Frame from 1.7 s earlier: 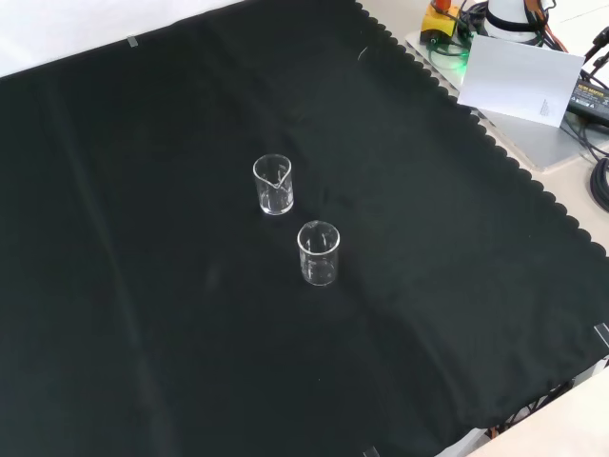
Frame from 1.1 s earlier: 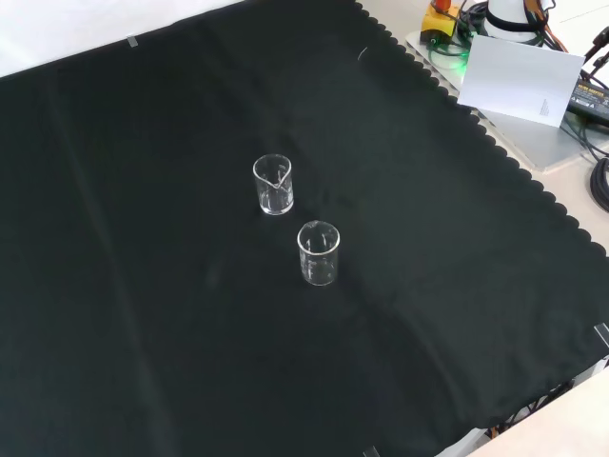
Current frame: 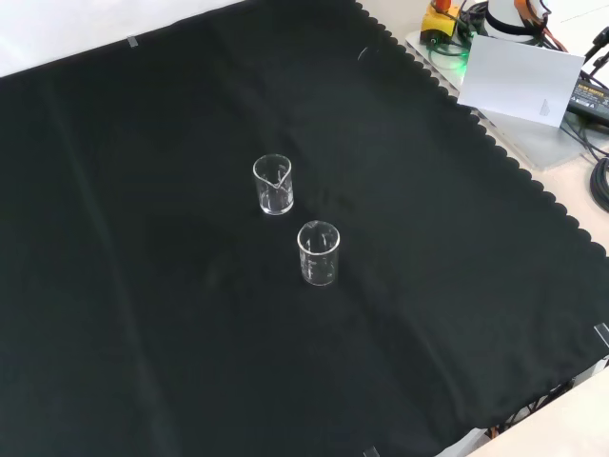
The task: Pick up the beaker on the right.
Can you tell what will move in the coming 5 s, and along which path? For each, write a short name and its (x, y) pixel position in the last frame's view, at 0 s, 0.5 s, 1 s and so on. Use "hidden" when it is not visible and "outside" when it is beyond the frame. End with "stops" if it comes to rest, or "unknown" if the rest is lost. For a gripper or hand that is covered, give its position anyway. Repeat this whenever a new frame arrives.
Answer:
robot's hand: outside (249, 26) (253, 67) (243, 42) (245, 69) (269, 125) (271, 135) (270, 144) (262, 151) (266, 154) (273, 162)

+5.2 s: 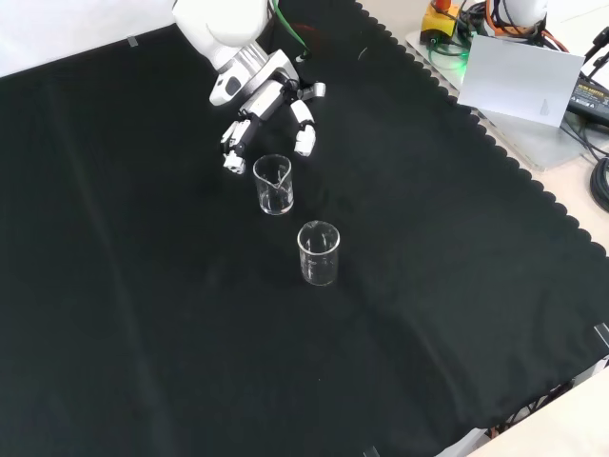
robot's hand: (272, 163) (271, 169) (266, 168) (265, 168) (262, 166) (272, 183) (273, 186) (274, 188) (275, 190) (275, 194) (282, 194)

